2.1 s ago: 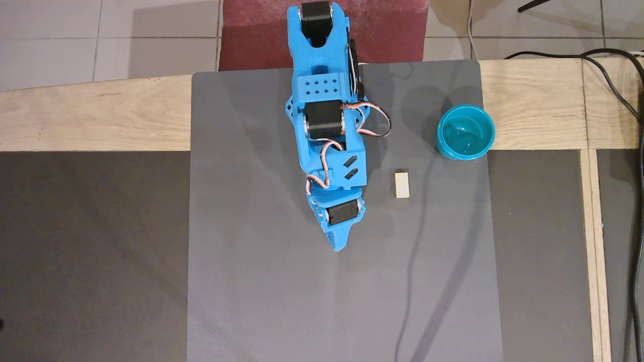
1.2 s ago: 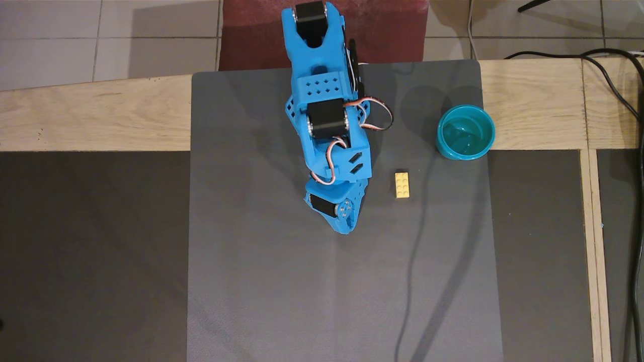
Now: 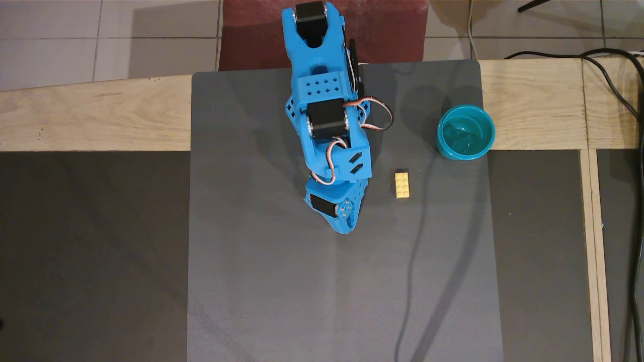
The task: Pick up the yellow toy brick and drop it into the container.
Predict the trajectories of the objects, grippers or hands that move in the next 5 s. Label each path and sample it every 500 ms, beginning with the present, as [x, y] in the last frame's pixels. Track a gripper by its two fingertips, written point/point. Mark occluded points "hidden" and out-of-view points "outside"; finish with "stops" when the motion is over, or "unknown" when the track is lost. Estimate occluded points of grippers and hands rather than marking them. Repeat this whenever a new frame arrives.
blue robot gripper: [345, 232]/[348, 231] [346, 237]/[349, 235] [347, 242]/[349, 239] [346, 246]/[346, 242] [346, 246]/[346, 242] [346, 246]/[346, 242] [347, 247]/[347, 243] [349, 248]/[349, 244] [359, 231]/[361, 227] [374, 202]/[378, 199] [389, 173]/[396, 171]

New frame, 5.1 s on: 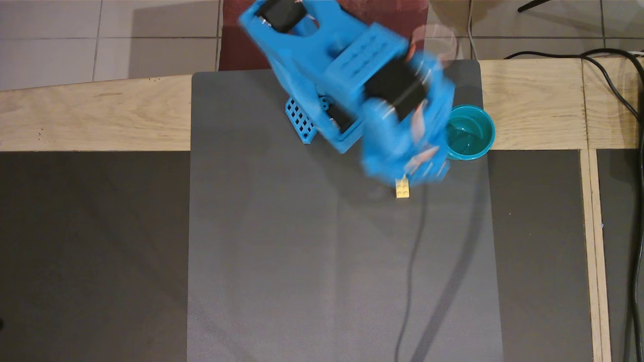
yellow toy brick: [401, 185] [401, 185] [401, 185] [401, 185] [401, 185] [401, 185] [401, 185] [404, 188] [406, 191] [437, 162] [467, 131]
blue robot gripper: [392, 167]/[399, 165] [390, 166]/[401, 164] [388, 165]/[403, 163] [387, 170]/[407, 167] [388, 182]/[412, 180] [387, 184]/[411, 182] [394, 184]/[409, 183] [396, 187]/[411, 186] [399, 190]/[414, 188] [429, 162]/[445, 158] [459, 132]/[474, 126]

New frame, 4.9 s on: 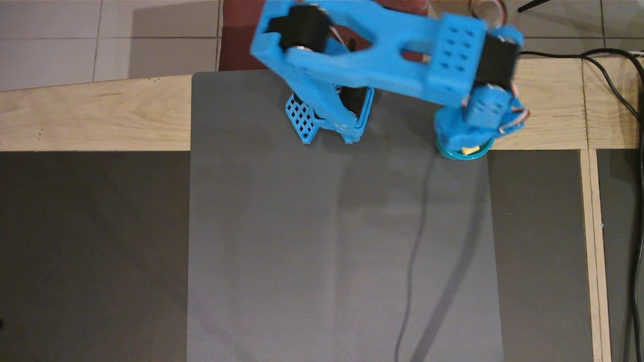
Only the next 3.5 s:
yellow toy brick: [466, 141] [469, 118] [466, 130] [461, 132] [457, 135] stops
blue robot gripper: [458, 141]/[473, 136] [459, 117]/[477, 110] [453, 127]/[476, 118] [401, 179]/[411, 171] [349, 231]/[347, 224] [319, 251]/[315, 245] stops

